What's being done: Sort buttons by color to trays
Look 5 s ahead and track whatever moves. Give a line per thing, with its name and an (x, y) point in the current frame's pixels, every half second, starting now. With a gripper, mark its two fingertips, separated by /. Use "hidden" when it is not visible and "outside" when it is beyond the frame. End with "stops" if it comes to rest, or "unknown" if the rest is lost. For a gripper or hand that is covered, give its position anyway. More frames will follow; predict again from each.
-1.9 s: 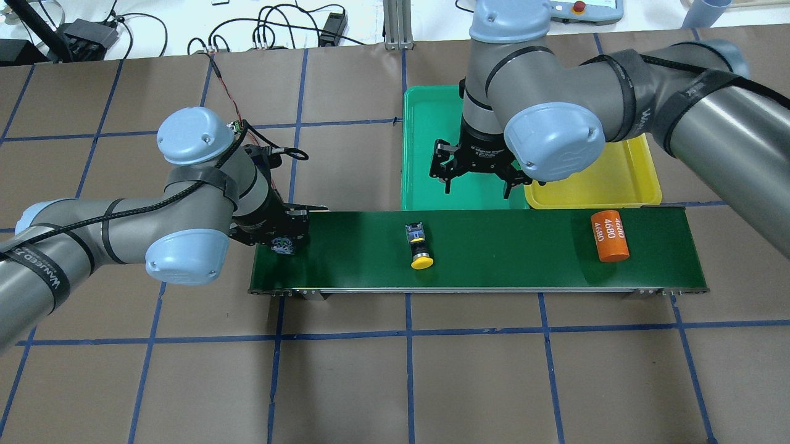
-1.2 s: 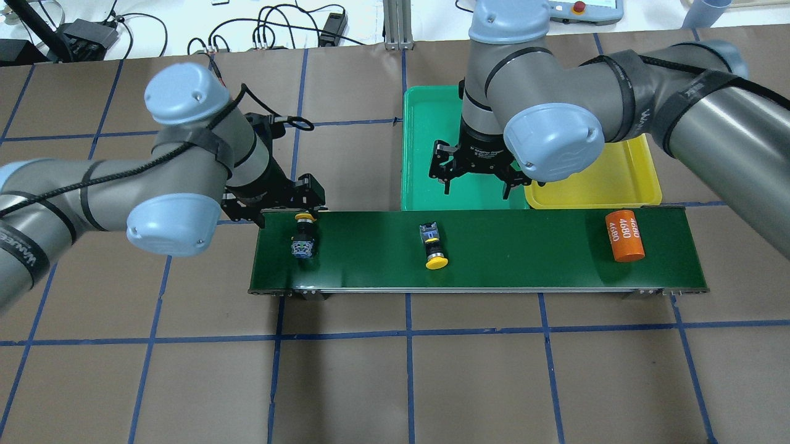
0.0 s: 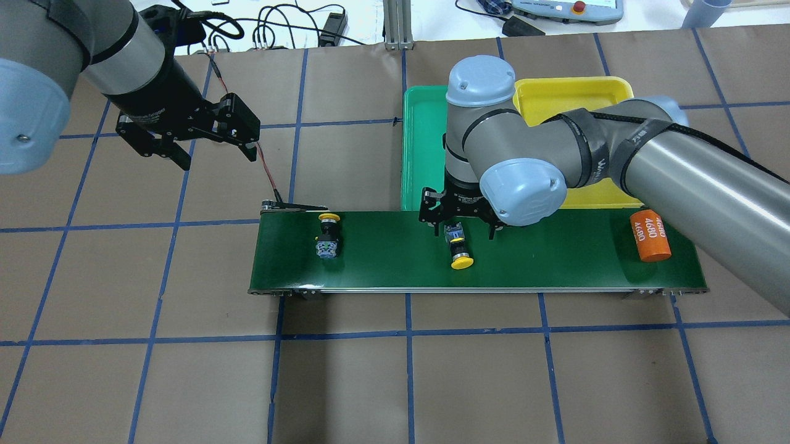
yellow push button with black body: (458, 245) (470, 245) (490, 222) (542, 164) (562, 135) (568, 126) (559, 132) (549, 137) stops
yellow push button with black body: (328, 236) (340, 236) (350, 236) (361, 236) (372, 236) (383, 236) (394, 236) (405, 236) (414, 236) (426, 236) (438, 236)
orange cylinder with white print: (650, 236) (662, 236) (669, 236) (671, 236) (662, 236) (650, 236) (635, 237) (618, 238) (603, 239) (585, 240) (567, 240)
robot's left gripper: (193, 165)/(253, 156) (196, 163)/(255, 154) (194, 152)/(255, 143) (206, 145)/(269, 136) (204, 135)/(268, 127) stops
robot's right gripper: (441, 233)/(490, 236) (455, 245)/(482, 246) (468, 225)/(486, 226) (528, 166)/(547, 167) (551, 123)/(568, 123) (558, 114)/(574, 114) (559, 120)/(587, 120) (548, 116)/(594, 117) (516, 137)/(566, 141) (469, 165)/(519, 173) (439, 215)/(487, 223)

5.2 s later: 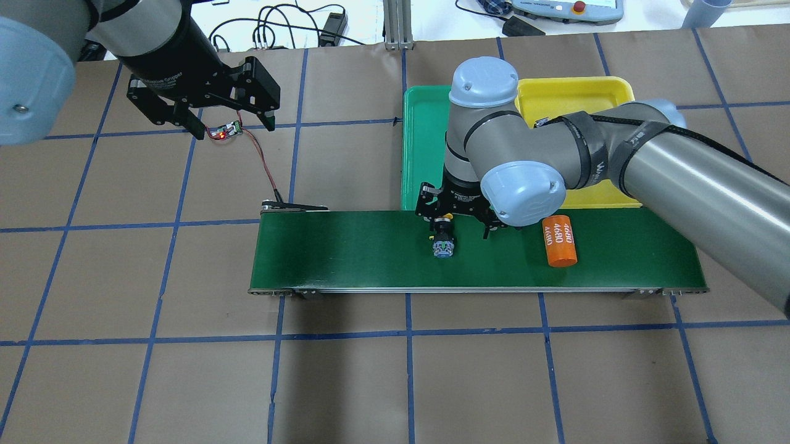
yellow push button with black body: (443, 236) (450, 227) (457, 218) (504, 178) (562, 131) (579, 123) (578, 134) (578, 138) (578, 138) hidden hidden
orange cylinder with white print: (559, 241) (551, 241) (542, 242) (540, 242) (538, 242) (543, 242) (553, 242) (566, 242) (575, 242) (586, 242) (596, 242)
robot's right gripper: (436, 228)/(484, 235) (435, 242)/(479, 248) (447, 234)/(469, 238) (483, 177)/(506, 180) (552, 136)/(574, 139) (570, 126)/(591, 128) (566, 128)/(601, 130) (579, 120)/(632, 125) (576, 138)/(643, 145) (567, 169)/(640, 173) (569, 173)/(642, 177)

